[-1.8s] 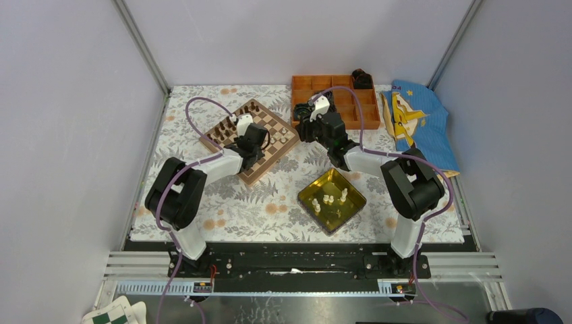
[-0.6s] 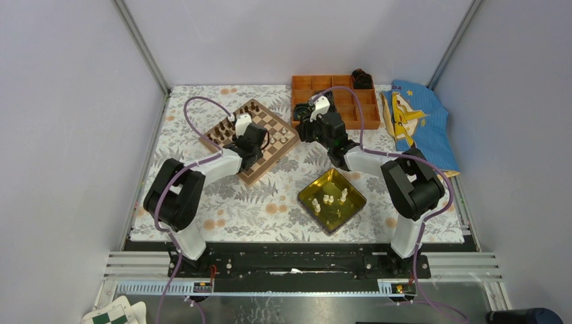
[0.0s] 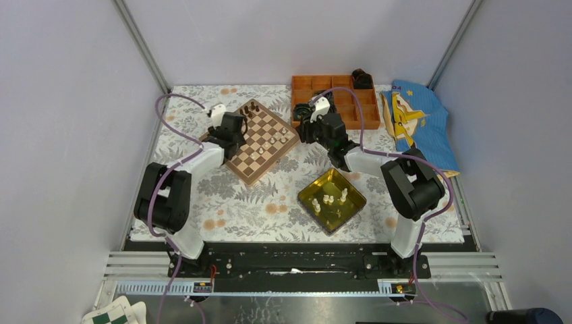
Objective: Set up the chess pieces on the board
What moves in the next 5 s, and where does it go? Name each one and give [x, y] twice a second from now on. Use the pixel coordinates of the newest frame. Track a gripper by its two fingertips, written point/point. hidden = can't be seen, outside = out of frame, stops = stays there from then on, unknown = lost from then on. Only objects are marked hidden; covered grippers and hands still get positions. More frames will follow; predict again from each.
robot's left gripper: [224, 142]/[235, 137] [225, 139]/[234, 136] [227, 141]/[236, 138] [227, 142]/[236, 139] [228, 140]/[234, 138] [229, 139]/[233, 137] [230, 138]/[232, 137] [229, 136]/[230, 135] [235, 140]/[236, 140] [245, 148]/[245, 148] [246, 155]/[247, 155]

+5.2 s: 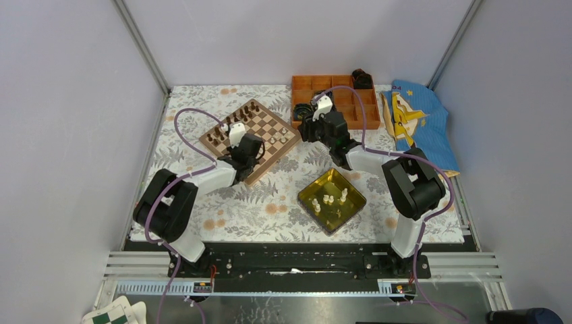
robot's left gripper: [245, 157]/[246, 156] [246, 158]/[247, 158] [244, 160]/[247, 158] [242, 161]/[248, 159] [240, 151]/[251, 146] [224, 131]/[238, 123] [226, 138]/[240, 132] [228, 134]/[241, 129] [229, 135]/[242, 130] stops

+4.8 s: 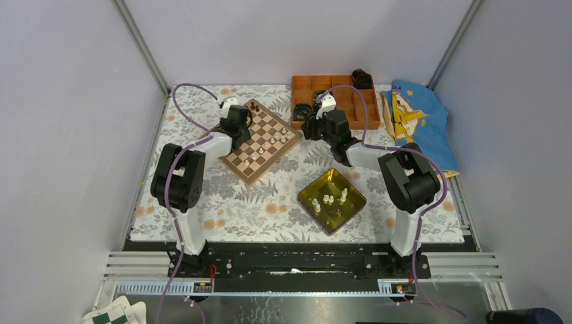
robot's left gripper: [232, 134]/[240, 132] [234, 133]/[238, 132] [236, 133]/[237, 132] [236, 133]/[237, 133] [233, 132]/[234, 132] [236, 146]/[236, 146] [239, 157]/[239, 157] [238, 160]/[239, 160] stops

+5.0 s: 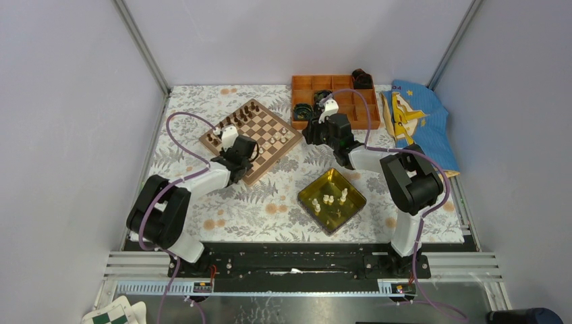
robot's left gripper: [237, 162]/[242, 160] [238, 162]/[243, 161] [237, 163]/[244, 161] [234, 164]/[242, 161] [242, 163]/[244, 162] [249, 163]/[249, 163] [248, 161]/[248, 161] stops

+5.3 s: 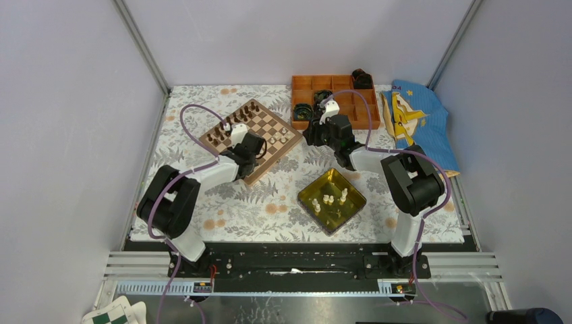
robot's left gripper: [243, 160]/[243, 160] [243, 158]/[243, 158] [249, 153]/[249, 153] [250, 155]/[250, 155] [248, 154]/[248, 154] [248, 155]/[248, 155] [249, 155]/[249, 155] [251, 152]/[251, 152] [249, 146]/[249, 146] [244, 159]/[244, 159] [244, 164]/[244, 164]

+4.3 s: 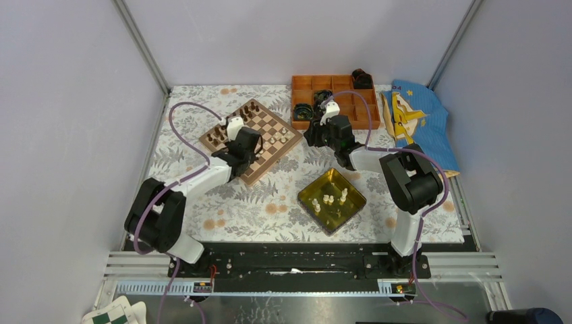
robot's left gripper: [245, 153]/[245, 153] [244, 162]/[244, 162] [244, 166]/[244, 166] [245, 165]/[245, 165] [246, 162]/[246, 162] [245, 160]/[245, 160] [247, 161]/[247, 161] [251, 154]/[253, 154] [238, 149]/[259, 142] [235, 148]/[259, 140] [234, 154]/[257, 146]
robot's right gripper: [305, 134]/[314, 131] [305, 134]/[314, 131] [305, 134]/[314, 131] [305, 134]/[314, 131] [305, 134]/[314, 131] [305, 134]/[314, 131] [305, 134]/[314, 131] [304, 135]/[313, 132] [300, 136]/[313, 132] [297, 146]/[312, 140] [306, 165]/[322, 159]

